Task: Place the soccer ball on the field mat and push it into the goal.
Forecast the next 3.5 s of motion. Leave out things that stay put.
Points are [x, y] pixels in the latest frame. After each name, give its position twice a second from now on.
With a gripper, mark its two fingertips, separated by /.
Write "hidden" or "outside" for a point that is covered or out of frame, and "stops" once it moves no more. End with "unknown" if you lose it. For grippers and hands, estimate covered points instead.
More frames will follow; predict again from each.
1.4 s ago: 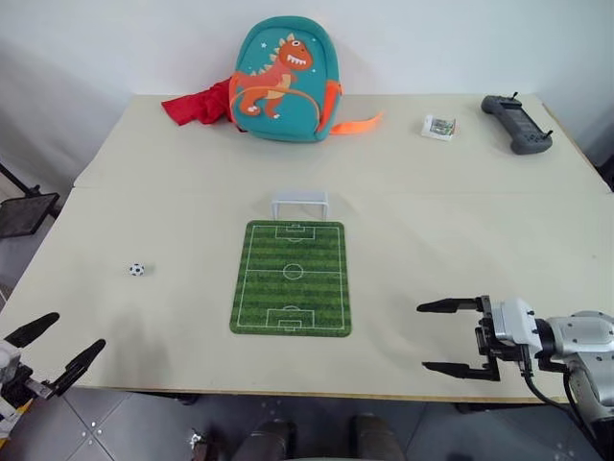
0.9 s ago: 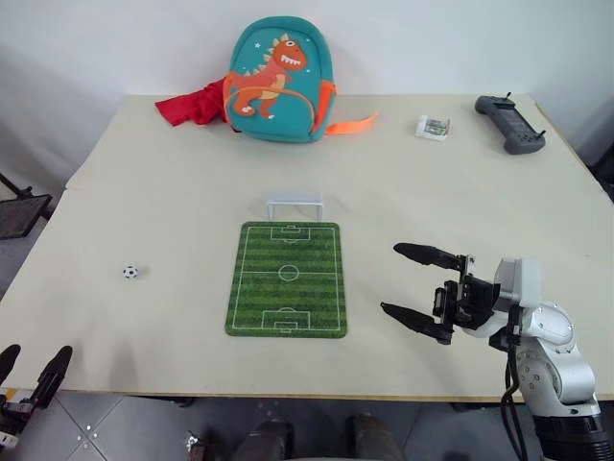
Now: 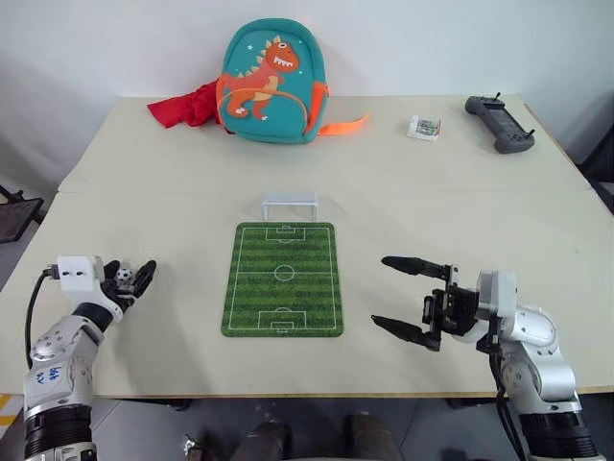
small soccer ball: [124, 275] [175, 251] [261, 303] [283, 319] [282, 317] [282, 317] [283, 307] [293, 268]
left gripper: [117, 261]/[154, 261] [176, 240]/[193, 247] [274, 293]/[278, 310] [297, 309]/[297, 330] [287, 301]/[288, 338] [273, 325]/[274, 352] [296, 320]/[297, 328] [302, 269]/[305, 275]
right gripper: [381, 260]/[371, 317] [402, 260]/[390, 315] [414, 295]/[417, 353] [411, 302]/[414, 361] [407, 302]/[409, 360] [405, 292]/[404, 350] [405, 294]/[403, 351] [399, 288]/[393, 344]

